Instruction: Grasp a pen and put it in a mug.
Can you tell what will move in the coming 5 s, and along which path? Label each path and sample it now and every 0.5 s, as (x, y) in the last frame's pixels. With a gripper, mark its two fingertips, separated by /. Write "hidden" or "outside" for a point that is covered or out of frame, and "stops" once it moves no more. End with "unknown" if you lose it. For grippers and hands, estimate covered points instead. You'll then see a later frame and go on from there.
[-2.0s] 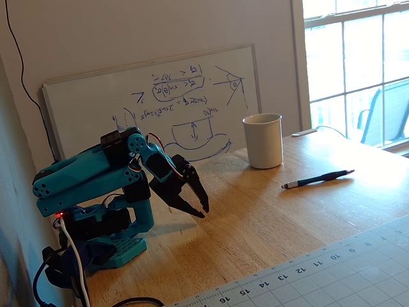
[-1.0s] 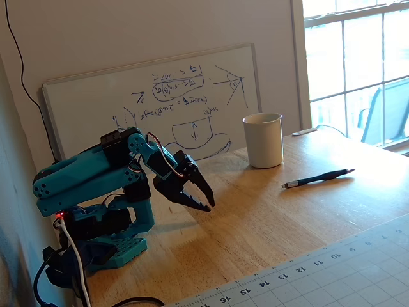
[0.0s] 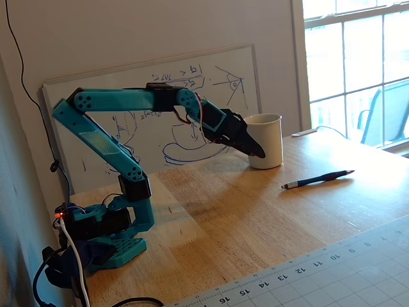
black pen: (318, 179) (318, 179) (318, 179) (318, 179) (318, 179) (318, 179) (317, 180) (316, 170) (308, 123) (280, 82) (260, 76)
gripper: (257, 157)/(264, 157) (271, 151)/(282, 157) (292, 151)/(304, 157) (312, 163)/(324, 169) (310, 178)/(322, 185) (310, 182)/(321, 189) (310, 182)/(313, 184) (312, 174)/(315, 176) (303, 124)/(306, 124) (279, 82)/(282, 76) (261, 77)/(260, 72)

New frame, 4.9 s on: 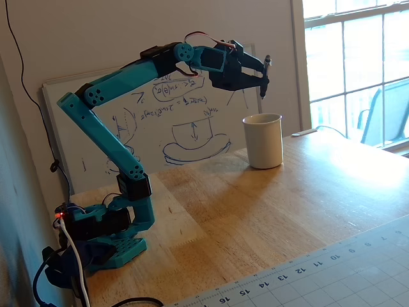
black pen: (265, 77) (246, 74) (255, 72) (250, 94) (252, 107) (258, 135) stops
gripper: (268, 79)/(267, 74) (250, 73)/(247, 70) (257, 66)/(253, 66) (253, 90)/(249, 90) (254, 96)/(250, 96) (253, 91)/(240, 90) (254, 61)/(244, 45) (248, 104)/(246, 83) (239, 144)/(239, 134) (227, 172)/(228, 168) (202, 213)/(205, 210)

